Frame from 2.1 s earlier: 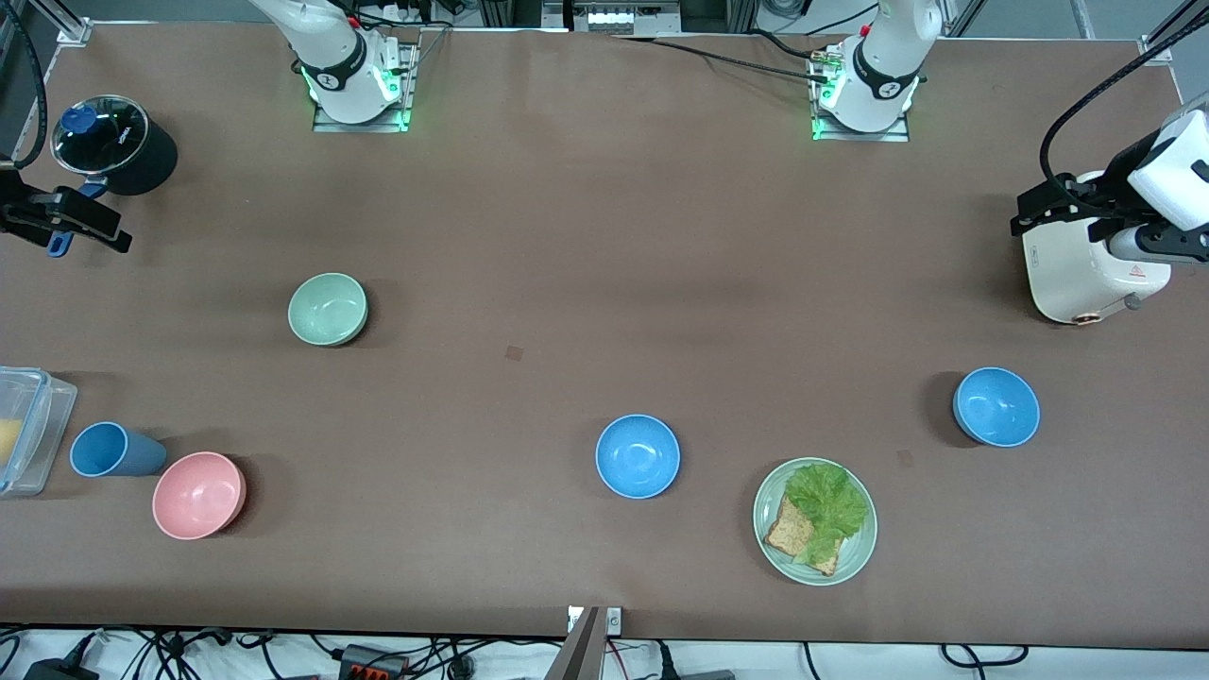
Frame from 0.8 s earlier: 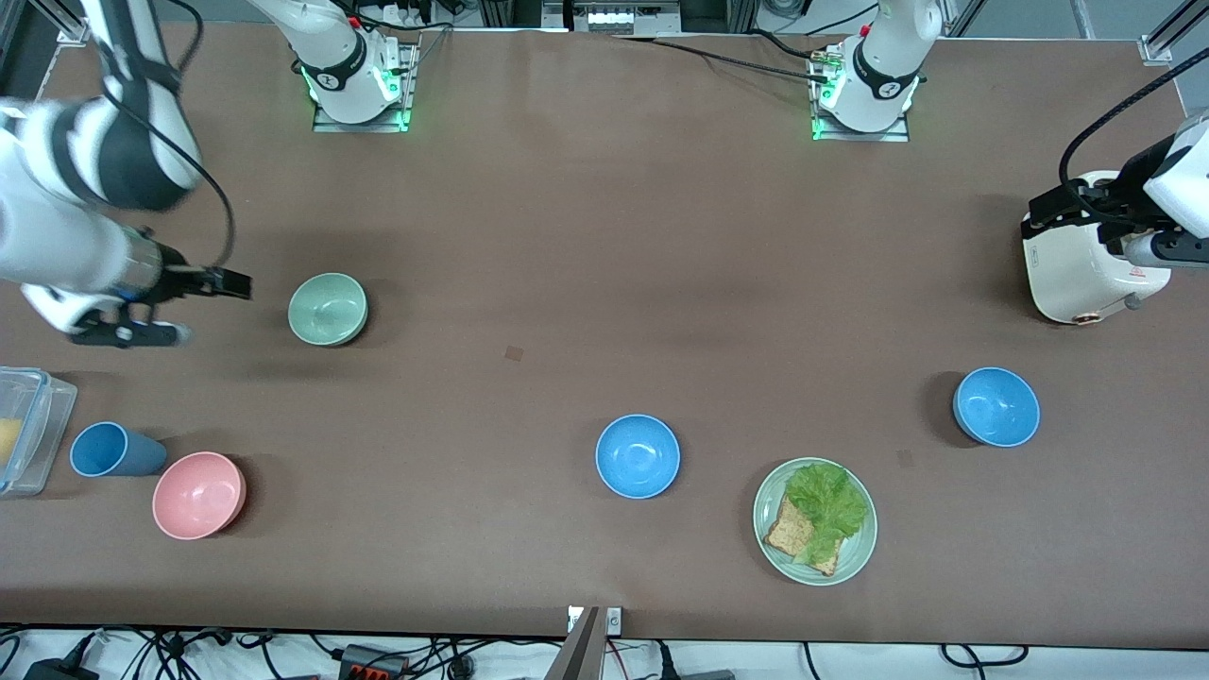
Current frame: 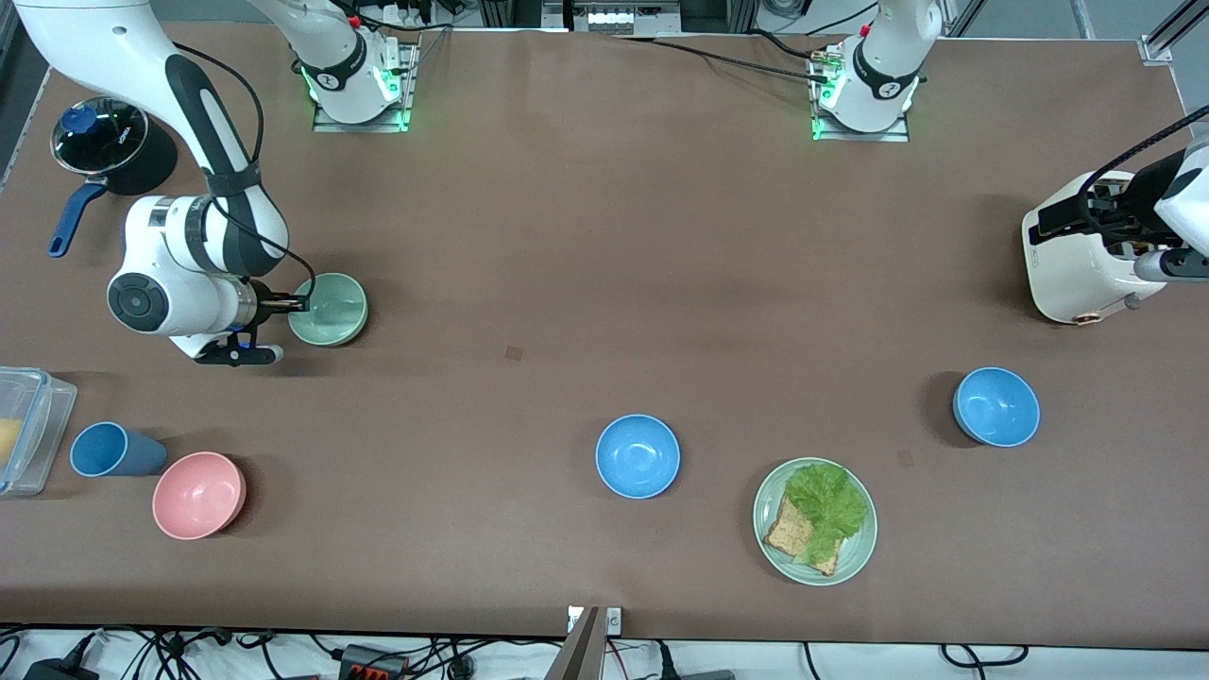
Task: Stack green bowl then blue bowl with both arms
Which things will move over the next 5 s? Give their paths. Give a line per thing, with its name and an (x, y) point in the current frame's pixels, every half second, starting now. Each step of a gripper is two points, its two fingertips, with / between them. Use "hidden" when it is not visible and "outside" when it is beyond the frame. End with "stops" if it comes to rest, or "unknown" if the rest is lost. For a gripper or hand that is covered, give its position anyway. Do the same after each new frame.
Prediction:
green bowl: (327, 308) (336, 317) (454, 333) (555, 305) (584, 285) stops
blue bowl: (995, 406) (995, 406) (995, 406) (995, 406) (995, 406) (995, 406) (995, 406) (995, 406) (993, 399) (987, 390) (917, 361)
robot's left gripper: (1032, 238)/(1099, 240) (1035, 240)/(1101, 241) (1036, 289)/(1094, 285) (1019, 355)/(1071, 358) (1018, 387)/(1072, 395) (1016, 409)/(1068, 417) (1017, 411)/(1055, 417) (1024, 410)/(1046, 414) (1027, 413)/(1030, 413) (1022, 399)/(1025, 400) (996, 362)/(999, 363)
robot's right gripper: (274, 303)/(302, 304) (297, 316)/(299, 317) (408, 343)/(410, 343) (524, 305)/(526, 305) (546, 289)/(552, 288) (500, 301)/(544, 299) (369, 333)/(431, 340) (253, 356)/(316, 369) (127, 350)/(195, 361) (47, 323)/(124, 328) (47, 291)/(124, 296)

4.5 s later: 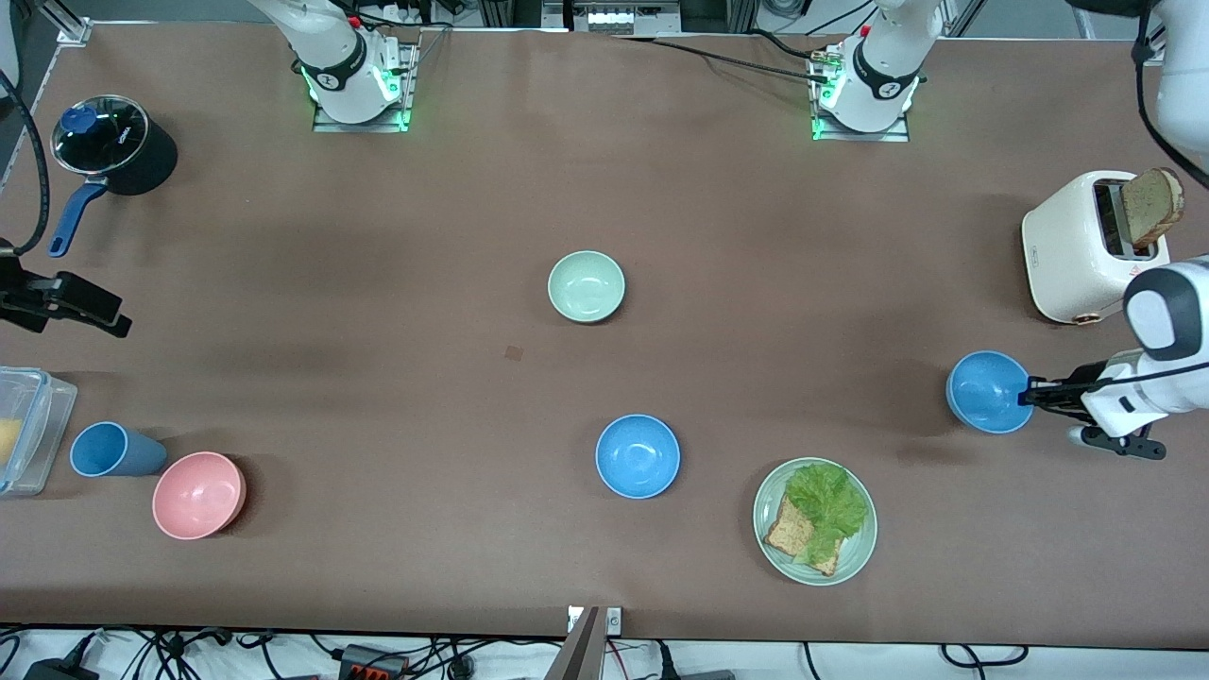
blue bowl: (990, 391) (920, 363) (850, 334) (736, 314) (648, 302) (617, 290) (587, 280) stops
robot's left gripper: (1022, 400)/(1024, 401) (1000, 364)/(1003, 365) (902, 327)/(905, 327) (791, 302)/(794, 300) (643, 283)/(645, 282) (615, 267)/(617, 266) (616, 258)/(618, 257) (613, 260)/(615, 259) (608, 268)/(619, 260) (608, 278)/(619, 271) (656, 301)/(670, 295)
robot's right gripper: (47, 324)/(125, 329) (46, 293)/(123, 298) (70, 253)/(145, 258) stops

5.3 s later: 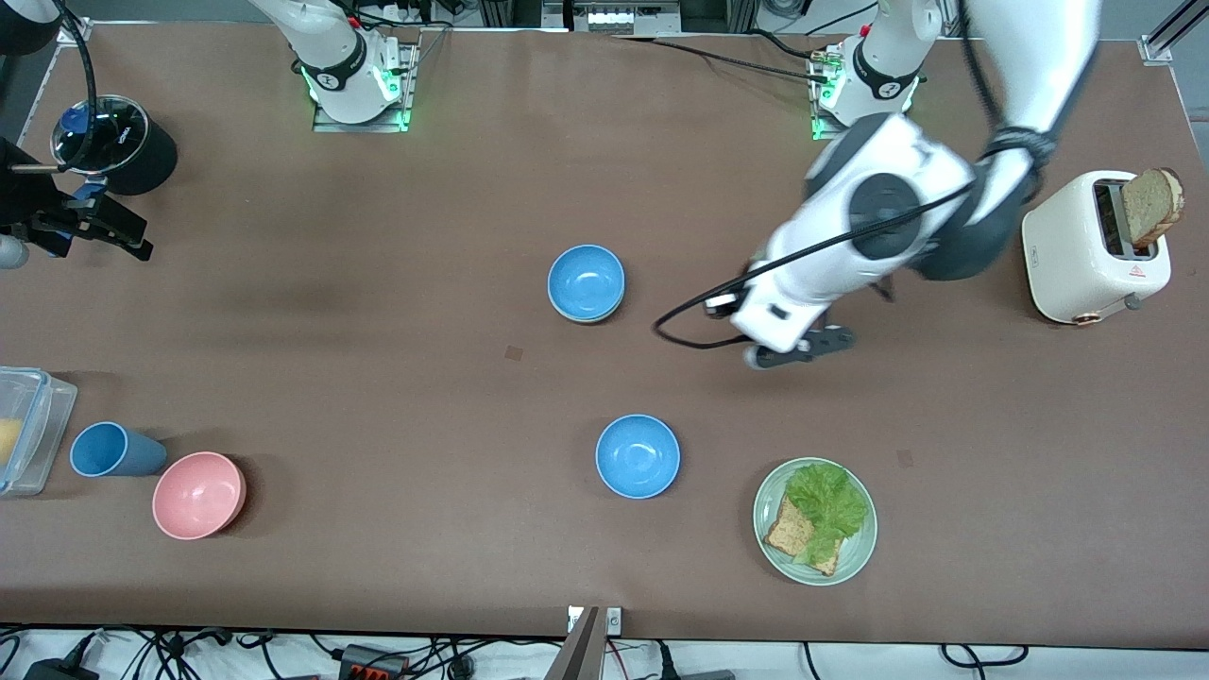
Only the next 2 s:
robot's left gripper: (719, 311)/(740, 306) (868, 315)/(929, 316) (995, 303)/(1062, 299) (1013, 286)/(1084, 281) (1011, 265)/(1084, 262)

